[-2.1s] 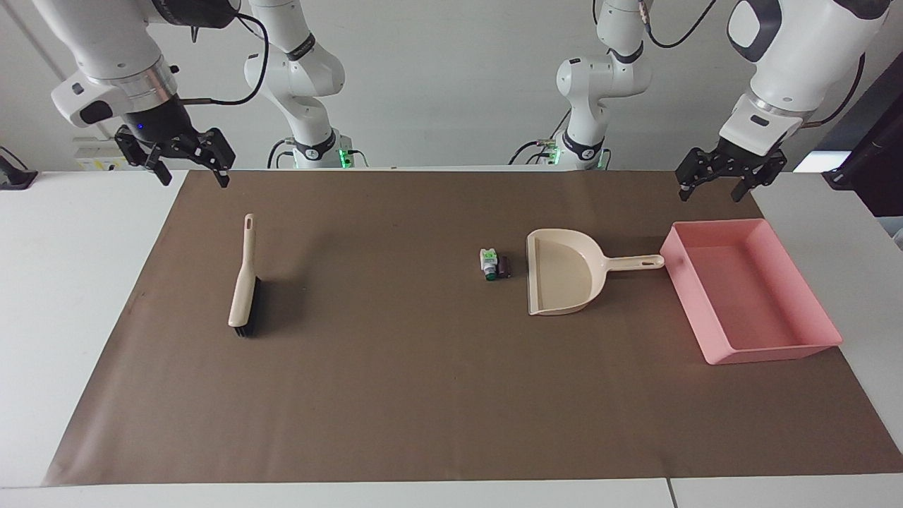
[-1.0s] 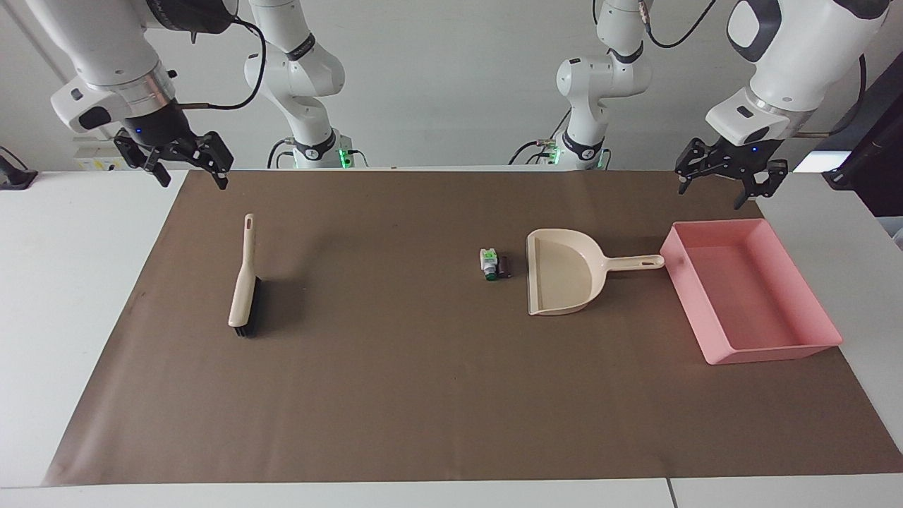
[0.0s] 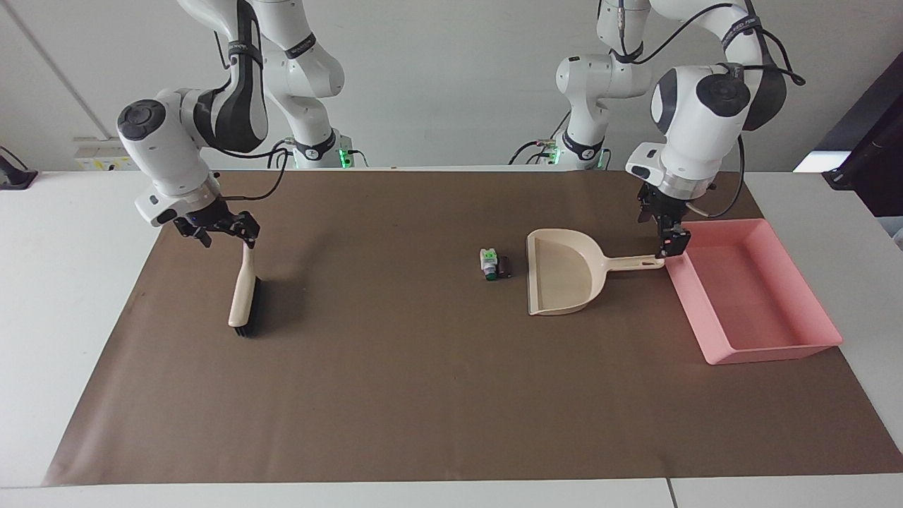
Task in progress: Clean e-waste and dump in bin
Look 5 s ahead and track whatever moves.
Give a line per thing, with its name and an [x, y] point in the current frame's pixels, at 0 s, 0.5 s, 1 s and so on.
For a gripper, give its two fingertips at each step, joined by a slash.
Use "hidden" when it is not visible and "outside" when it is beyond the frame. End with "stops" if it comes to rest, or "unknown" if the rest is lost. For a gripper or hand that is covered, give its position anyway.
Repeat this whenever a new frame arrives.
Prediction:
beige hand brush: [246, 288] [246, 288] [246, 288] [246, 288] [272, 284] [310, 275] [395, 252] [455, 250] [497, 252] [548, 248] [547, 235]
green and white electronic switch: [488, 262] [488, 262] [488, 262] [488, 262] [488, 262] [488, 262] [488, 262] [488, 262] [511, 259] [561, 250] [570, 253]
small black electronic component: [502, 267] [502, 267] [502, 267] [502, 267] [502, 267] [502, 267] [502, 267] [502, 267] [522, 268] [571, 277] [579, 284]
robot's left gripper: [648, 221]/[665, 254] [633, 249]/[647, 280] [621, 255]/[633, 283] [621, 266]/[626, 277] [638, 258]/[642, 270] [631, 246]/[634, 258] [621, 241]/[624, 252] [617, 242]/[620, 253] [616, 242]/[619, 253] [612, 247]/[615, 257] [616, 256]/[620, 266]
robot's right gripper: [209, 244]/[250, 245] [226, 249]/[263, 249] [228, 249]/[263, 247] [242, 251]/[257, 250] [253, 250]/[264, 249] [296, 234]/[307, 234] [397, 212]/[407, 213] [453, 214]/[463, 215] [484, 220]/[493, 220] [537, 209]/[547, 207] [533, 195]/[543, 192]

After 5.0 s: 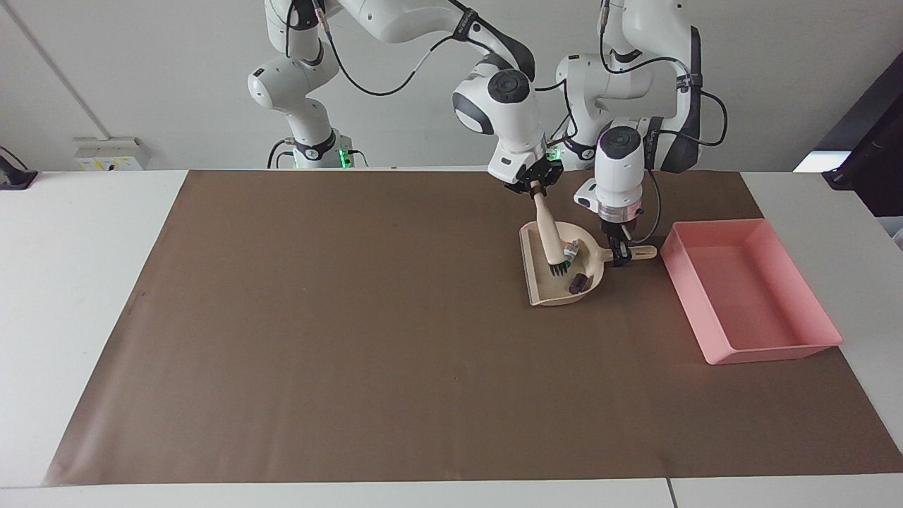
beige hand brush: [550, 236] [461, 225] [308, 280] [251, 301] [248, 309] [249, 302] [246, 295] [246, 293] stops
beige dustpan: [566, 261] [574, 265] [656, 247] [723, 242] [777, 233] [812, 231] [828, 229] [841, 226] [848, 224] [821, 230] [752, 244]
green and white electronic switch: [570, 253] [577, 254] [650, 234] [716, 227] [768, 219] [800, 217] [785, 232] [739, 259] [727, 265] stops
small black electronic component: [578, 284] [590, 284] [628, 250] [703, 249] [747, 239] hidden hidden hidden hidden hidden hidden
robot's left gripper: [616, 256]/[620, 266] [623, 250]/[627, 261] [710, 226]/[717, 238] [780, 215]/[791, 226] [833, 193]/[847, 203] [871, 193]/[886, 203] [895, 188]/outside outside outside outside [818, 206]/[827, 219]
robot's right gripper: [534, 196]/[544, 194] [462, 181]/[473, 180] [317, 228]/[329, 228] [244, 258]/[256, 258] [252, 264]/[263, 264] [251, 260]/[261, 260] [252, 252]/[262, 253] [252, 251]/[263, 252] [248, 250]/[258, 250] [246, 249]/[258, 249] [227, 252]/[264, 251]

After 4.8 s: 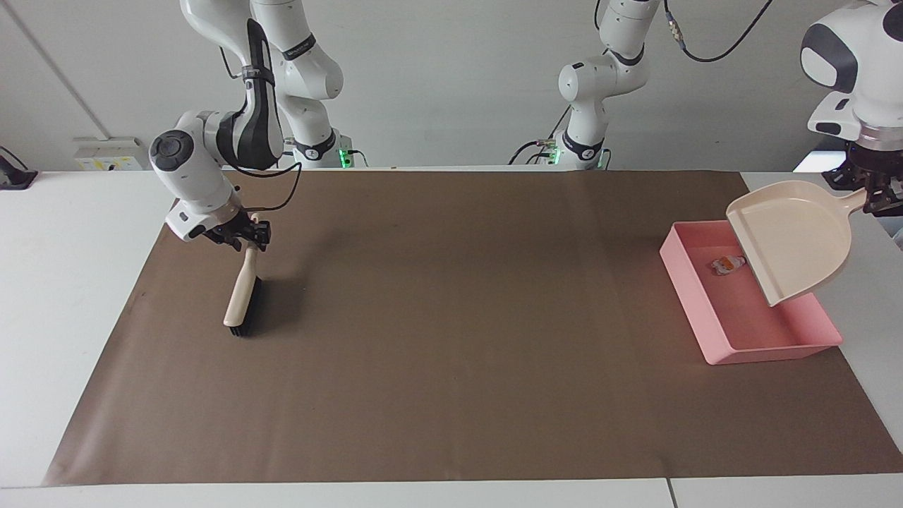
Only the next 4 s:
beige dustpan: [794, 236] [702, 254] [622, 267] [594, 275] [574, 280] stops
robot's left gripper: [864, 193]/[873, 207] [762, 226]/[769, 239] [668, 250]/[671, 262] [642, 264]/[645, 276] [621, 275]/[623, 286] [618, 275]/[621, 288] [626, 247]/[642, 278] [638, 242]/[677, 258] [666, 225]/[711, 226]
robot's right gripper: [240, 249]/[262, 249] [213, 255]/[258, 254] [183, 215]/[231, 218] [157, 167]/[208, 176] [164, 176]/[215, 184] [164, 176]/[215, 184] [165, 176]/[216, 183] [172, 172]/[224, 179] [174, 171]/[226, 177]

